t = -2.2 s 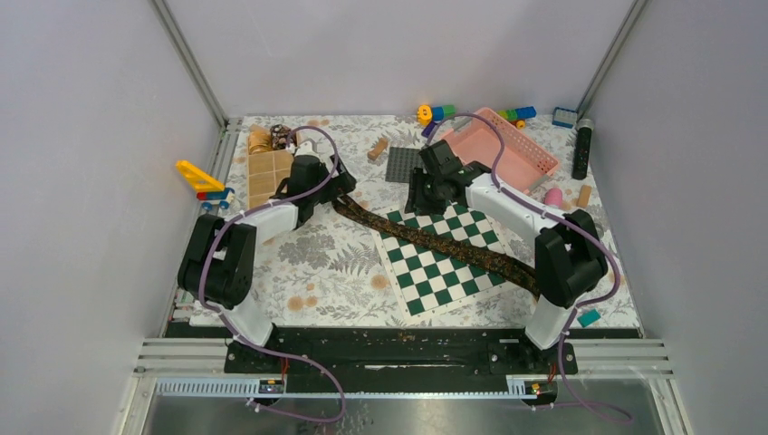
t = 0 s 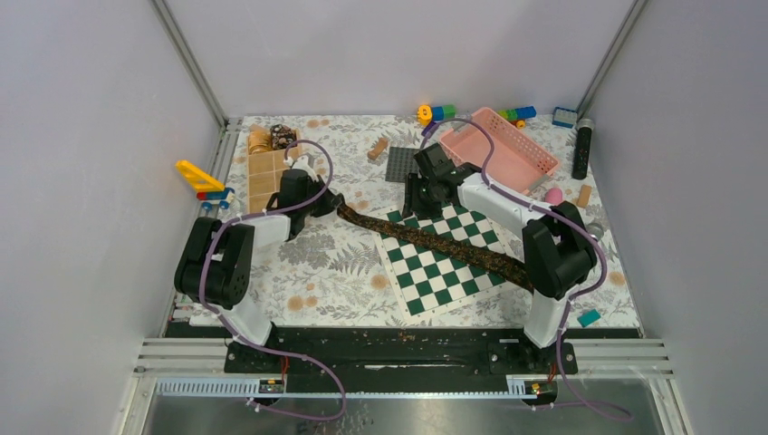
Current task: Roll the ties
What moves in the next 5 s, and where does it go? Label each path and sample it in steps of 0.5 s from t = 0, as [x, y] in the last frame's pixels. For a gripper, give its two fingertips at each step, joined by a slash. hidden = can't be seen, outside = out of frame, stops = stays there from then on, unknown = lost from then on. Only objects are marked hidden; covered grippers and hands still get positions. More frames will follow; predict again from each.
robot's left gripper: [339, 201]/[339, 200] [336, 209]/[337, 209] [329, 214]/[330, 214] [320, 219]/[321, 218] [313, 226]/[321, 221] [309, 229]/[322, 220] [312, 227]/[321, 220] [310, 226]/[323, 217] [306, 216]/[322, 204] [300, 217]/[318, 204] [298, 217]/[316, 204]
robot's right gripper: [403, 217]/[417, 218] [400, 222]/[413, 222] [376, 225]/[377, 225] [354, 228]/[354, 228] [346, 230]/[346, 230] [343, 228]/[343, 228] [337, 231]/[337, 231] [338, 235]/[340, 235] [352, 225]/[370, 208] [370, 238]/[381, 214] [372, 244]/[381, 222]

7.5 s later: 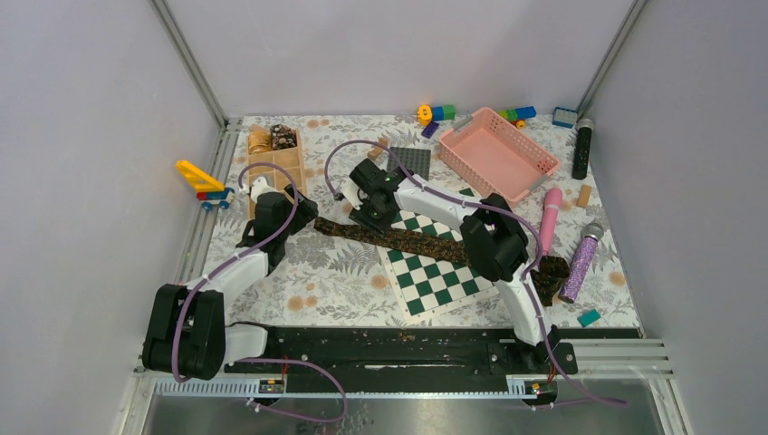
robot's left gripper: [296, 217]/[314, 204] [296, 217]/[314, 204] [296, 219]/[314, 205] [296, 220]/[314, 207] [295, 221]/[314, 207] [295, 220]/[314, 206] [295, 219]/[314, 205] [295, 219]/[314, 205] [292, 221]/[314, 204] [284, 216]/[310, 197] [266, 215]/[294, 194]
robot's right gripper: [377, 236]/[383, 225] [381, 240]/[384, 234] [382, 235]/[382, 233] [380, 234]/[382, 229] [382, 237]/[383, 234] [381, 233]/[381, 232] [380, 226]/[380, 226] [380, 228]/[381, 227] [370, 228]/[378, 214] [358, 201]/[381, 183] [361, 184]/[391, 166]

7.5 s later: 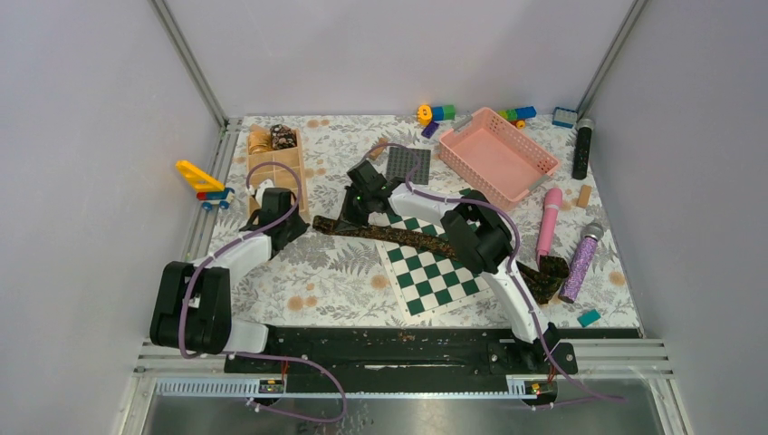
robot's left gripper: [302, 226]/[303, 225] [303, 226]/[303, 226] [304, 228]/[304, 227] [305, 228]/[305, 228] [309, 227]/[309, 226] [317, 218]/[317, 218] [324, 215]/[325, 214] [329, 216]/[329, 216] [333, 216]/[333, 216] [333, 217]/[333, 217] [338, 222]/[338, 222]
robot's right gripper: [335, 229]/[335, 229] [334, 227]/[334, 227] [332, 222]/[332, 222] [333, 223]/[333, 223] [334, 226]/[334, 226] [334, 226]/[334, 226] [334, 226]/[334, 226] [334, 226]/[334, 226] [339, 227]/[339, 227] [347, 223]/[347, 223] [353, 222]/[353, 222]

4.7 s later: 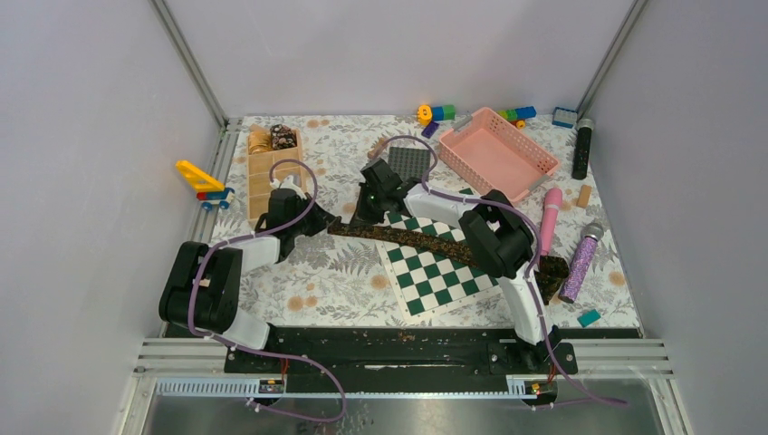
robot's right gripper: [352, 223]/[352, 223] [351, 222]/[351, 222] [344, 223]/[344, 223] [345, 226]/[345, 226] [346, 228]/[346, 228] [346, 228]/[346, 228] [346, 228]/[346, 228] [346, 228]/[346, 228] [346, 227]/[346, 227] [364, 214]/[365, 215] [390, 225]/[391, 225]

